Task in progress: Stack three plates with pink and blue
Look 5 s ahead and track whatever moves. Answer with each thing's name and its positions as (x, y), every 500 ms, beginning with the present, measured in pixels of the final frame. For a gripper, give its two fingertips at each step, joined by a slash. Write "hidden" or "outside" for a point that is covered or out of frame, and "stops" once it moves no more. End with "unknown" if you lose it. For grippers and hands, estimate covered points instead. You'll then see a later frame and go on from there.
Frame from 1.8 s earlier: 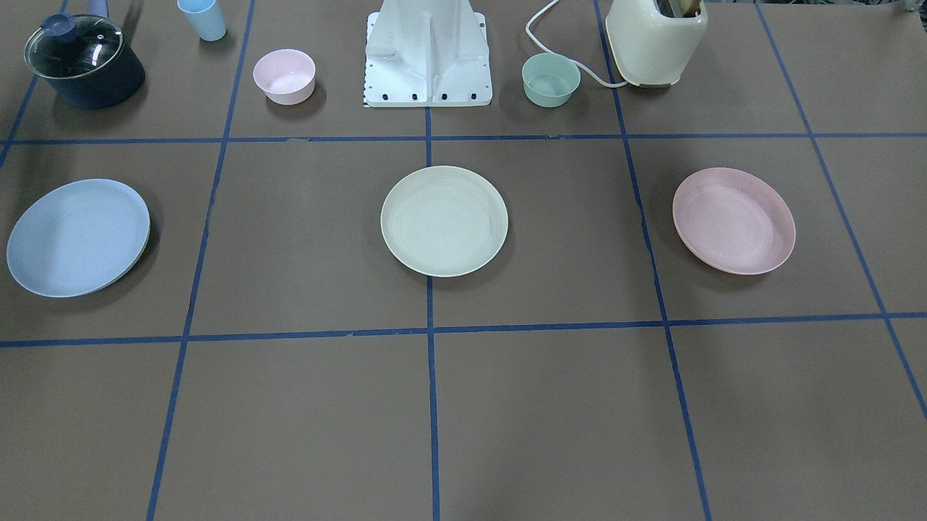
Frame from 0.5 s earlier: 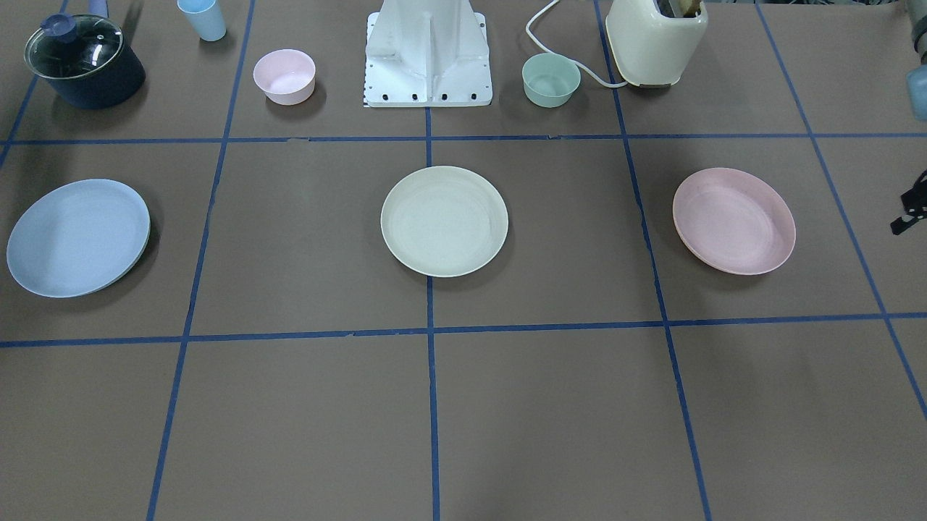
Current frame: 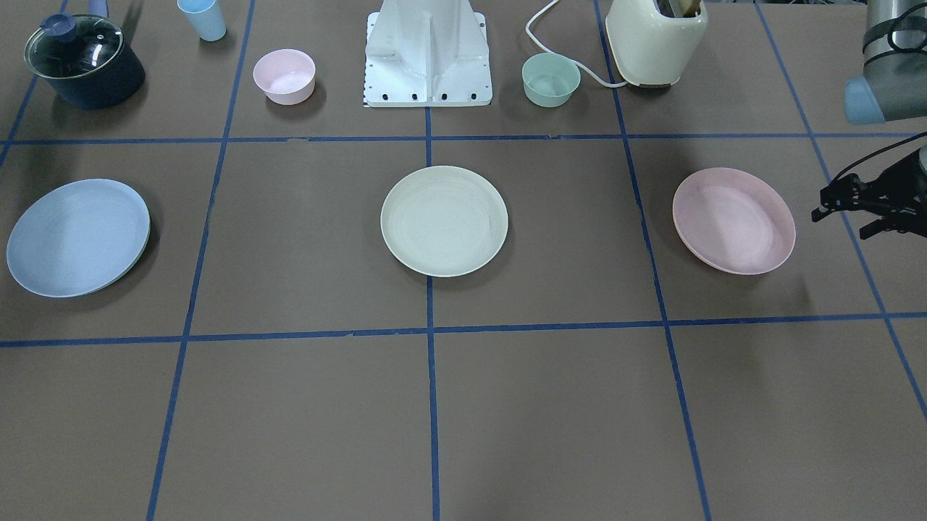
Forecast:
pink plate: (734, 220) (734, 220) (733, 220) (714, 223) (695, 225) (656, 223) (573, 209) (491, 195) (435, 192) (443, 217) (443, 219)
robot's left gripper: (860, 235)/(815, 219) (821, 230)/(781, 213) (813, 229)/(779, 217) (801, 230)/(783, 224) (777, 228)/(776, 228) (714, 219)/(713, 219) (554, 175)/(552, 175) (495, 171)/(493, 171) (496, 190)/(494, 190) (504, 202)/(493, 201) (532, 216)/(487, 210)
robot's right gripper: outside outside outside outside outside outside (19, 234)/outside (24, 235)/outside (23, 236)/outside (28, 238)/outside (33, 237)/outside

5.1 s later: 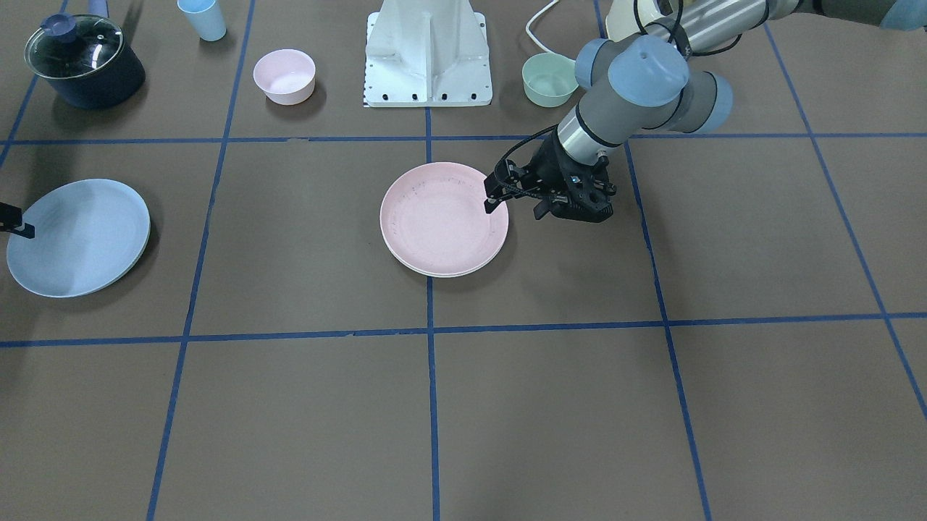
blue plate: (78, 237) (78, 237) (84, 237) (161, 238) (238, 239) (363, 216) (445, 196) (448, 199) (445, 211) stops
robot's left gripper: (532, 217)/(487, 210) (533, 218)/(488, 211) (534, 218)/(489, 212) (535, 217)/(489, 211) (557, 223)/(511, 217) (607, 247)/(560, 240) (618, 254)/(571, 248) (617, 254)/(571, 248) (616, 254)/(570, 247) (629, 255)/(583, 247) (755, 256)/(706, 242)
robot's right gripper: (33, 235)/outside (34, 241)/outside (35, 256)/(18, 260) (48, 246)/(46, 247) (129, 235)/(127, 236) (328, 210)/(326, 210) (391, 186)/(390, 186) (388, 189)/(386, 189) (389, 194)/(373, 193) (322, 228)/(281, 222) (150, 272)/(102, 269)

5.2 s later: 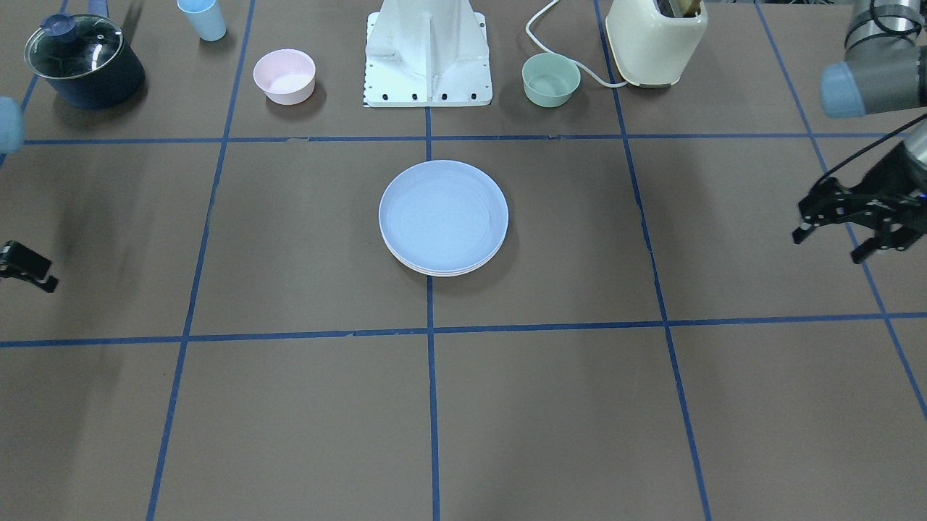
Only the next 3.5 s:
robot's left gripper: (847, 260)/(793, 241) outside outside outside outside outside outside outside
robot's right gripper: (54, 288)/outside outside outside outside outside stops

